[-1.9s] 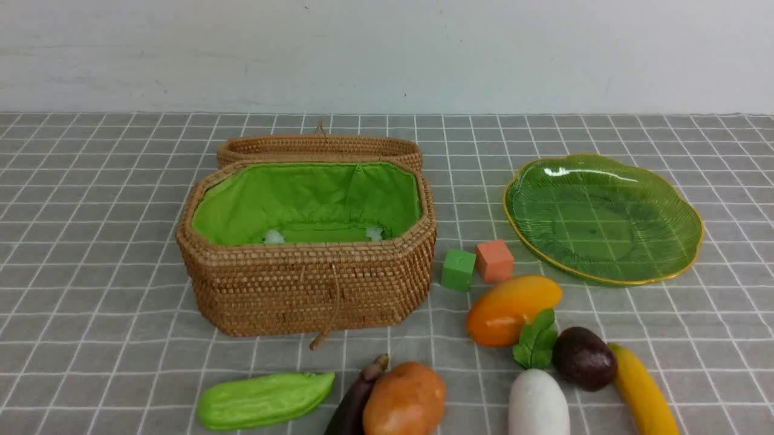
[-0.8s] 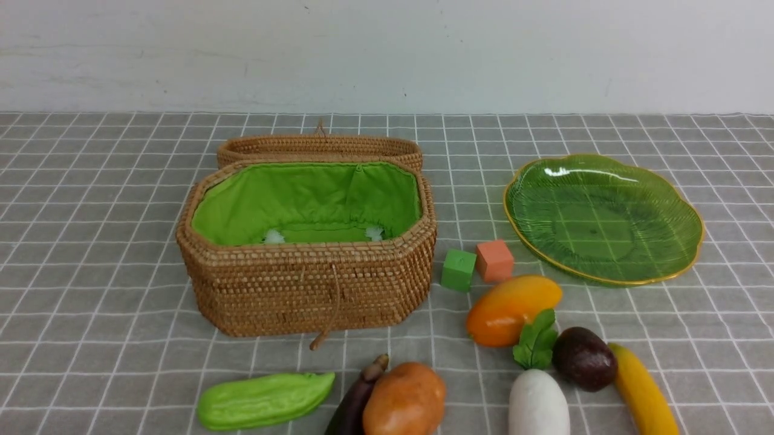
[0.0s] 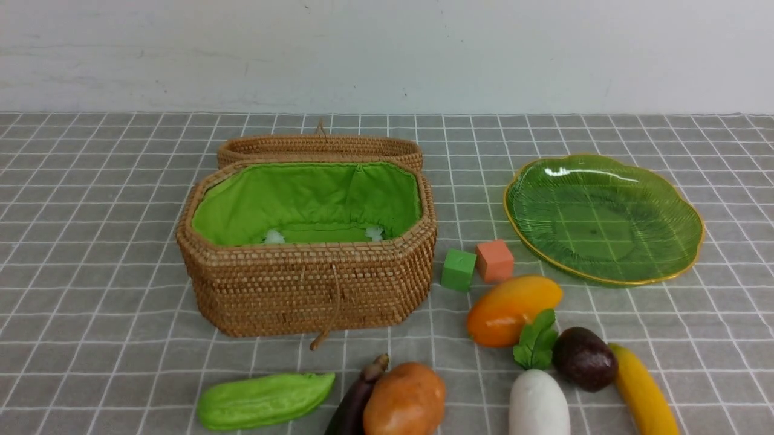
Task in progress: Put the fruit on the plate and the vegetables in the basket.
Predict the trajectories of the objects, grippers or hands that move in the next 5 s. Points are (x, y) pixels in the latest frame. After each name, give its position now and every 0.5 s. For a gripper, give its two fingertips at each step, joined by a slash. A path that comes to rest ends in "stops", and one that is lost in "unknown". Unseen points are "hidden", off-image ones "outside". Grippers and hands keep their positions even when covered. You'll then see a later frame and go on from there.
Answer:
green cucumber: (265, 400) (265, 400) (263, 399) (256, 396) (232, 378) (257, 230) (307, 138) (323, 239) stops
robot's left gripper: outside outside (187, 348)/(218, 385) (248, 377)/(271, 429) (198, 387)/(216, 429) (218, 188)/(245, 230) (283, 150)/(307, 178) (282, 170)/(329, 201) (221, 204)/(262, 236) (246, 363)/(298, 372) outside

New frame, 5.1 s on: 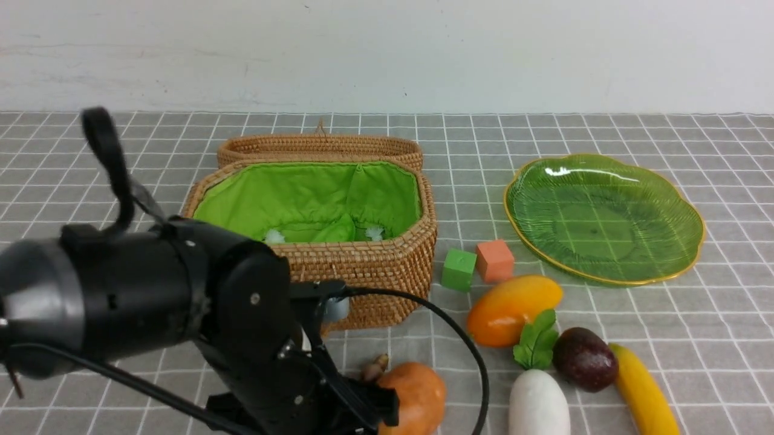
purple eggplant: (348, 413) (315, 396) (272, 272) (299, 137) (337, 164) (323, 213) hidden hidden hidden hidden (317, 233)
brown potato: (404, 404) (402, 405) (392, 405) (382, 403) (380, 403) (379, 402) (381, 402) (385, 404) (372, 406) (356, 321) (287, 120)
robot's left gripper: outside outside (196, 347)/(245, 354) (280, 112)/(307, 149) (272, 157)/(305, 193) (171, 124)/(230, 159) (149, 329)/(214, 323) (346, 387)/(407, 407) (361, 388)/(418, 409) (336, 343)/(399, 370) (254, 118)/(312, 110)

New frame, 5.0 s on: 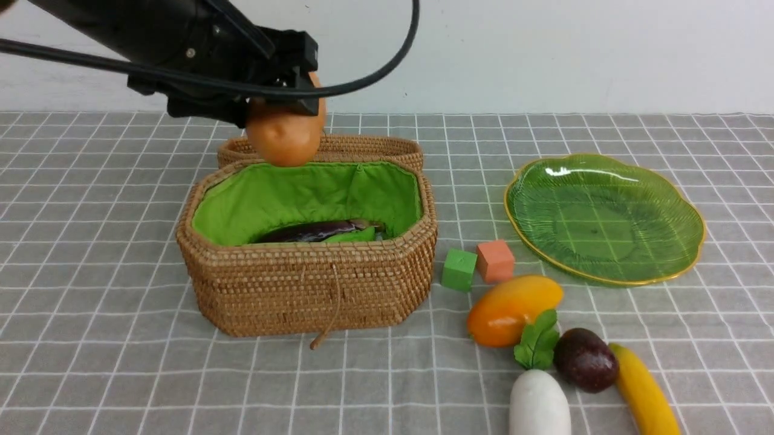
brown potato: (287, 120) (289, 196) (276, 228) (271, 233) stops
robot's left gripper: (254, 118)/(312, 110) (259, 190)/(314, 179) (250, 192)/(303, 186) (46, 70)/(46, 70) outside outside outside outside outside stops

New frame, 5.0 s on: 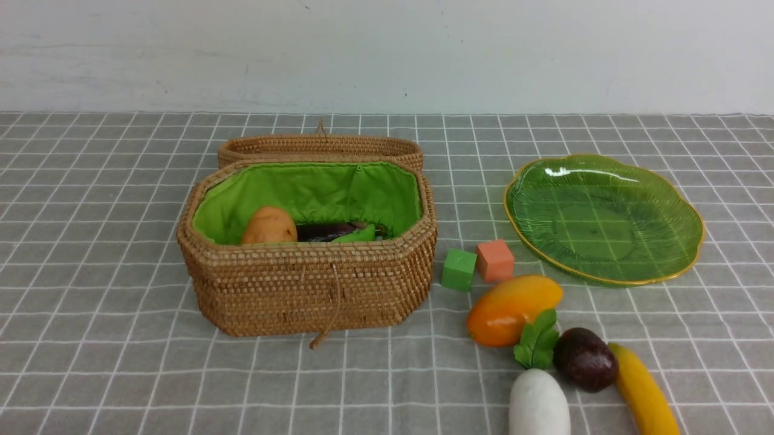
white radish with leaves: (538, 399) (538, 399) (538, 399) (538, 399) (538, 399) (490, 331) (427, 253) (350, 199) (342, 191) (350, 194) (357, 197)
robot's right gripper: outside outside outside outside (532, 404)/(591, 402) outside (383, 201)/(426, 198) (321, 189)/(364, 178) (357, 168)/(402, 152) (645, 258)/(707, 256) outside

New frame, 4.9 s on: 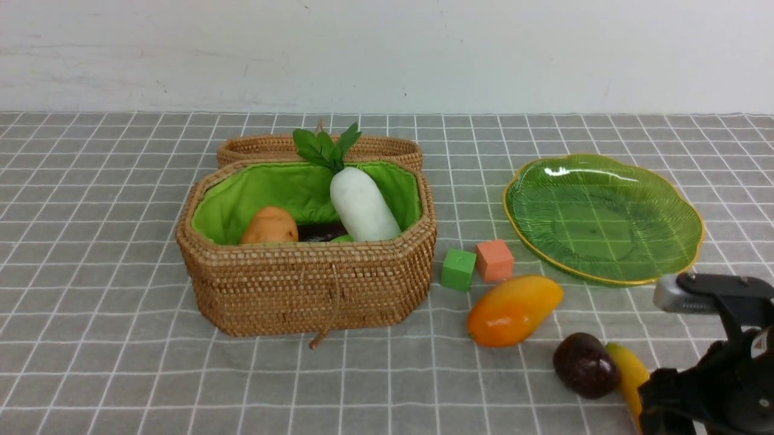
yellow banana: (647, 405) (694, 387) (703, 253) (660, 208) (634, 236) hidden (630, 239) stops
dark purple plum: (587, 365) (534, 375) (516, 379) (537, 377) (547, 380) (555, 381) (551, 387) (559, 382) (640, 172) (616, 206) (605, 222)
robot's right gripper: (644, 429)/(704, 429) outside (717, 219)/(753, 228) (648, 203)/(676, 211) (644, 197)/(704, 214) (538, 292)/(594, 297) (521, 380)/(578, 376) (525, 381)/(580, 377) (611, 161)/(664, 173) (588, 193)/(632, 207) (583, 202)/(634, 227)

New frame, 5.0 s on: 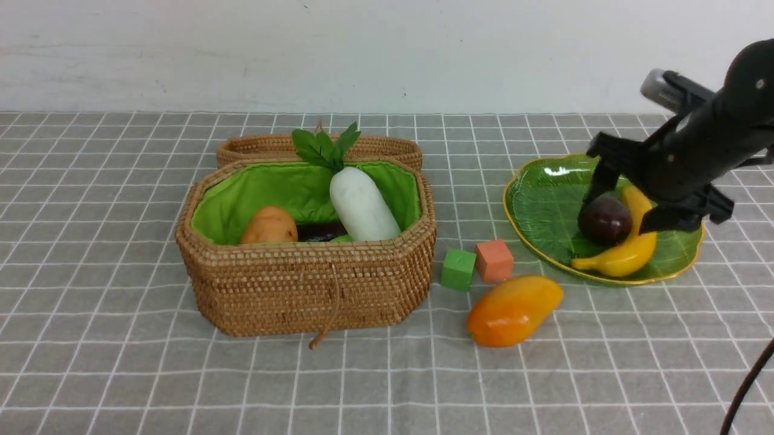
orange mango: (514, 311) (511, 305) (540, 248) (591, 155) (573, 197) (544, 215) stops
robot's right gripper: (583, 202)/(634, 227) (498, 279)/(546, 303) (491, 293)/(539, 308) (571, 127)/(617, 147) (557, 174)/(599, 189) (585, 195)/(642, 206) (730, 218)/(730, 218) outside outside outside outside

